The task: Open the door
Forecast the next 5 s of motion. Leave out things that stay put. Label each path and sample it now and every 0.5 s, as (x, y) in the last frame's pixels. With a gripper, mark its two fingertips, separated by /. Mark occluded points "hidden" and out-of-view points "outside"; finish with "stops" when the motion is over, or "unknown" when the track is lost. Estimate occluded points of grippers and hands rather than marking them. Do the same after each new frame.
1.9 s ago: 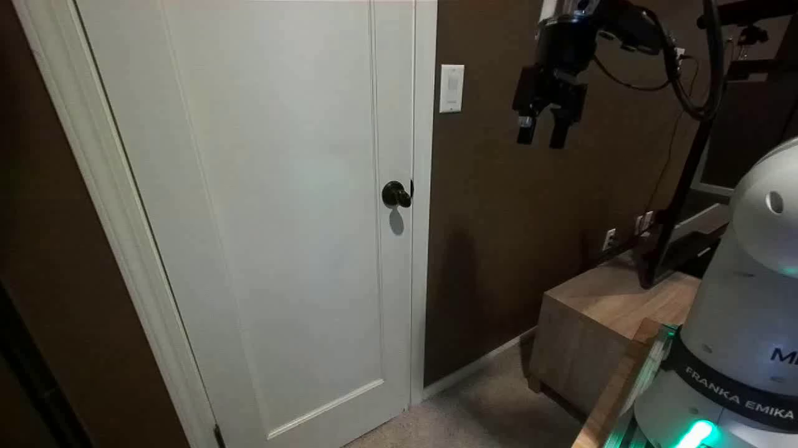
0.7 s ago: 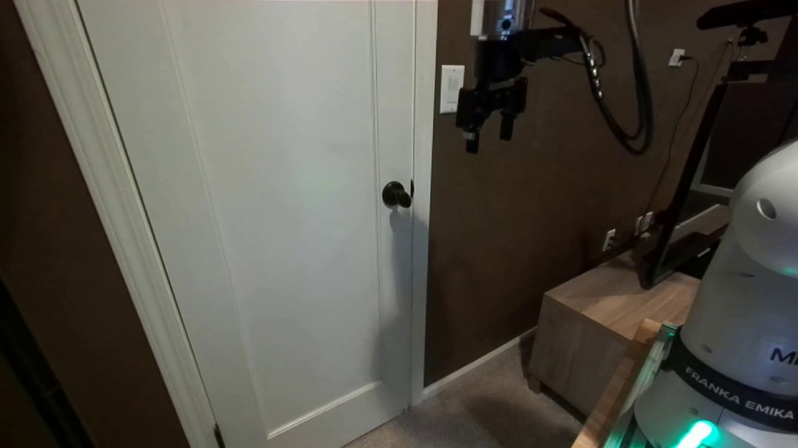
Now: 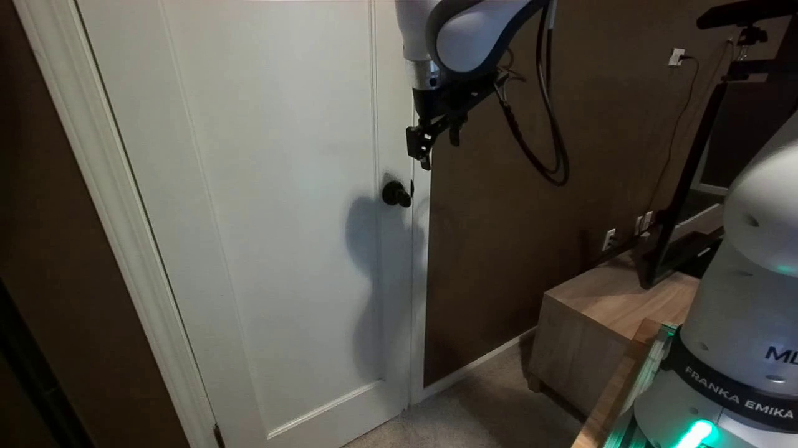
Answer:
gripper: (454, 143)/(427, 165) (432, 159)/(409, 183) (422, 168)/(400, 191) (423, 174)/(400, 197) (409, 186)/(387, 208) (408, 189)/(389, 208) (407, 194)/(394, 207) (407, 194)/(398, 204) (410, 198)/(398, 204) stops

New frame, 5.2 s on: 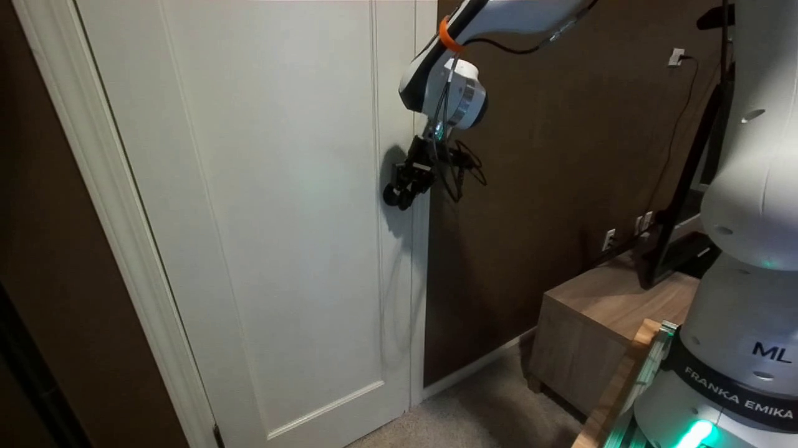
white door with black knob: (276, 207) (282, 207) (289, 207) (294, 207) (294, 207) (294, 207) (294, 207) (295, 207) (297, 207) (301, 207) (309, 208)
gripper: (407, 204)/(397, 202) (413, 210)/(403, 206) (427, 226)/(418, 219) (441, 239)/(424, 221) (484, 226)/(464, 219) (514, 197)/(492, 192) (483, 168)/(457, 153) (454, 164)/(427, 148) (450, 174)/(424, 158) (461, 184)/(436, 169) (448, 198)/(431, 183)

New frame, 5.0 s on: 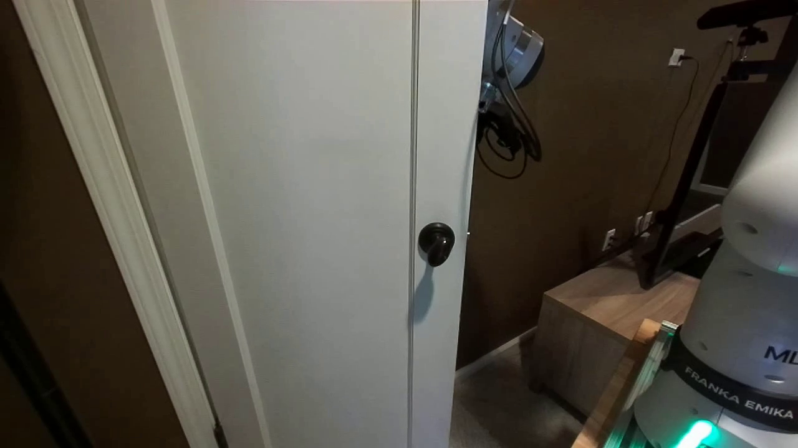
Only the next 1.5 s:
gripper: (448, 198)/(431, 183) (428, 213)/(421, 193) (418, 223)/(417, 198) (417, 192)/(407, 173)

